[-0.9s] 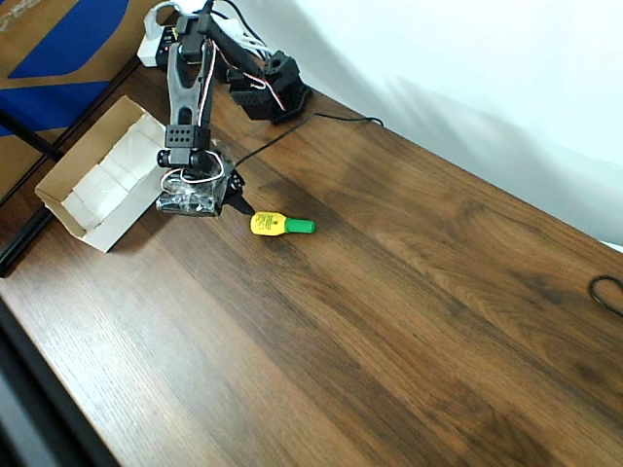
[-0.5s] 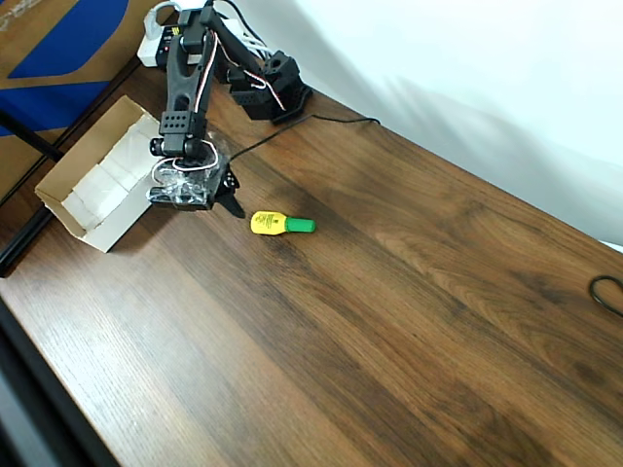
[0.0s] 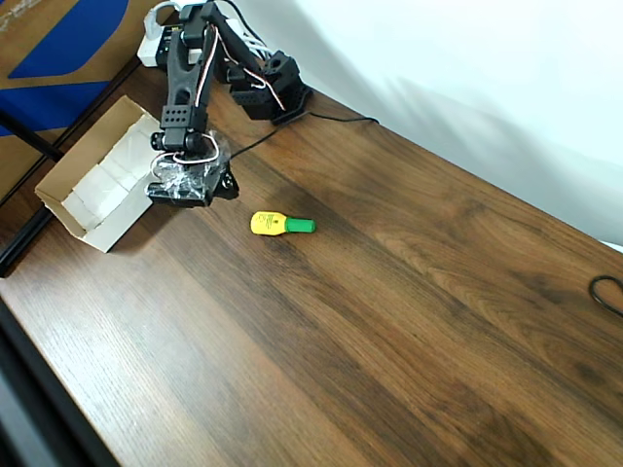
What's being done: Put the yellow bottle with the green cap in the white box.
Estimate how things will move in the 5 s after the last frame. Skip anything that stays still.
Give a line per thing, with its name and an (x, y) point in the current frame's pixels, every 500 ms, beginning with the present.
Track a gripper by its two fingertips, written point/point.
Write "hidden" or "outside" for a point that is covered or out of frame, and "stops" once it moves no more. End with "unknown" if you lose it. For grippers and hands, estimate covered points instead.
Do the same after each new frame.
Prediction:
yellow bottle with green cap: (279, 224) (279, 224) (279, 224) (279, 224) (289, 223) (295, 223) (296, 223) (300, 217) (303, 214) stops
gripper: (216, 240)/(217, 240) (245, 243)/(249, 242) (223, 249)/(242, 250) (235, 246)/(256, 246) (242, 247)/(264, 246) (257, 247)/(281, 245) (260, 241)/(297, 237) (280, 241)/(316, 235) (281, 241)/(313, 236) (273, 241)/(306, 236) (266, 239)/(282, 236)

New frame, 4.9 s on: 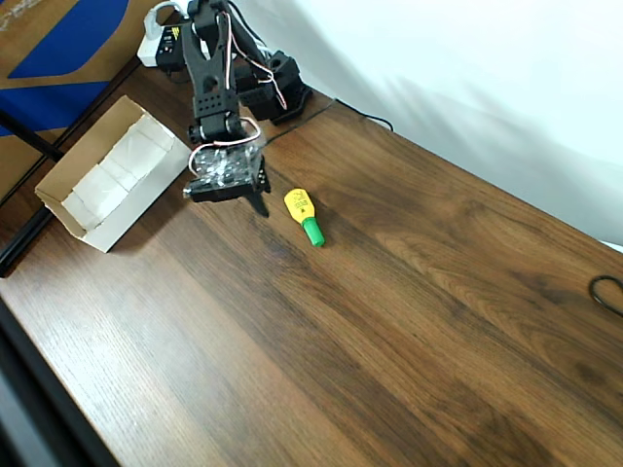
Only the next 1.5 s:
gripper: (258, 240)/(285, 235) (285, 231)/(285, 231) (323, 219)/(323, 219) (320, 225)/(320, 225)

